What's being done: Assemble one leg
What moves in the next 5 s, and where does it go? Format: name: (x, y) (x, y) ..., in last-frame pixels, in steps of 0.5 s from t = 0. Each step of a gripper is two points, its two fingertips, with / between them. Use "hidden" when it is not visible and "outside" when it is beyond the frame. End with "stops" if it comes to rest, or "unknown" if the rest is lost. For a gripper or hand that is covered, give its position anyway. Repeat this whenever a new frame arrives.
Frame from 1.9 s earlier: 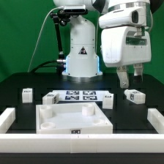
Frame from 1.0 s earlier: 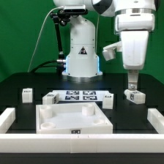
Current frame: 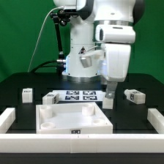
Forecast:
white square tabletop: (72, 119) (72, 119) (72, 119) (72, 119) (72, 119) (72, 119) (72, 119) (72, 120) (73, 121) (82, 121) (103, 121)
gripper: (114, 96)/(110, 91) (98, 100)/(92, 94) (87, 103)/(82, 96) (69, 109)/(65, 101) (67, 111)/(64, 103) (67, 115)/(64, 106) (67, 116)/(64, 108) (66, 112)/(65, 111) (66, 112)/(66, 111) (79, 113)/(78, 112) (107, 114)/(107, 113)

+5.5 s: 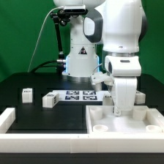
gripper: (117, 114)/(116, 113) (118, 117)/(115, 110) (119, 119)/(114, 109) (122, 107)/(119, 99) (127, 100)/(126, 93) (122, 98)/(134, 93) (134, 94)/(151, 90) (131, 92)/(148, 89) (129, 93)/(146, 90) (130, 95)/(146, 93) (129, 99)/(145, 96)

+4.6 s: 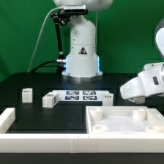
white table leg with tags: (135, 97) (135, 97) (135, 97) (134, 97) (136, 82) (139, 78) (140, 81) (143, 82) (146, 84) (149, 87) (151, 90)
gripper: (131, 97)/(147, 94) (128, 99)/(144, 96) (129, 98)/(139, 96) (130, 98)/(137, 97) (132, 86)/(140, 85) (135, 79)/(143, 78) (136, 81)/(144, 80) (139, 79)/(147, 78) (144, 83)/(152, 82) (138, 85)/(147, 84) (146, 89)/(156, 87)

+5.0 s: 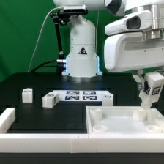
white table leg with tags: (151, 90) (148, 95) (153, 102) (157, 107) (157, 109) (156, 111) stops
gripper: (146, 89)/(156, 87) (142, 93)/(152, 92) (148, 99)/(158, 97) (153, 105)/(163, 103) (151, 110)/(161, 108) (151, 111)/(162, 109) (145, 112)/outside (145, 102)/outside (146, 100)/outside (150, 101)/outside (146, 104)/outside

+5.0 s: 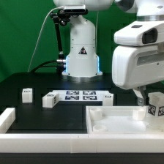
gripper: (146, 104)/outside (152, 104)/outside (153, 103)/(163, 100) (149, 103)/(163, 102) (147, 102)/(162, 103) (144, 102)/outside (140, 102)/outside (148, 104)/outside (150, 110)/outside (153, 109)/outside (153, 109)/(162, 106)

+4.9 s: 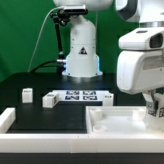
gripper: (154, 109)/(163, 106) (150, 109)/(163, 107) (148, 108)/(163, 108) (147, 107)/(160, 110) (154, 106)/(161, 110) (153, 105)/(163, 111) (148, 104)/outside (141, 104)/outside (141, 108)/outside (148, 108)/(163, 108) (146, 108)/(160, 109)

